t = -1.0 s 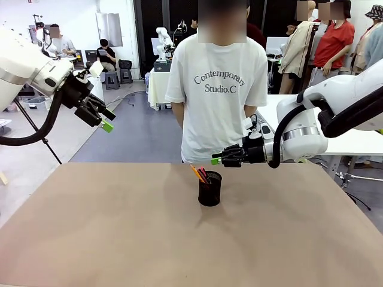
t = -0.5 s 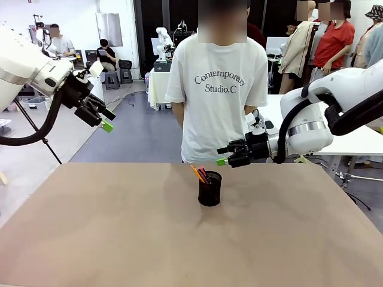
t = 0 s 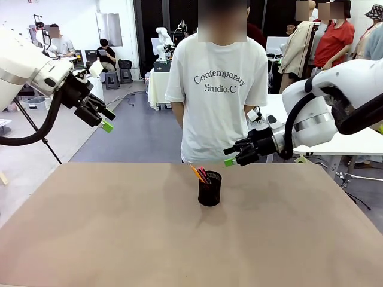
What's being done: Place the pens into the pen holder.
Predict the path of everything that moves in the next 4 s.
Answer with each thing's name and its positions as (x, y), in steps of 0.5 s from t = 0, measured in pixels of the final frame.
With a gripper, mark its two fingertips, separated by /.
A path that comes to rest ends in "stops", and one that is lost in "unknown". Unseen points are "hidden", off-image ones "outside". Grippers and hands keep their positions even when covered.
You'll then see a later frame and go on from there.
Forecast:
robot's right gripper: (223, 154)/(223, 164) (243, 140)/(244, 150) (264, 130)/(265, 139) (278, 116)/(282, 124) (286, 107)/(291, 115) stops

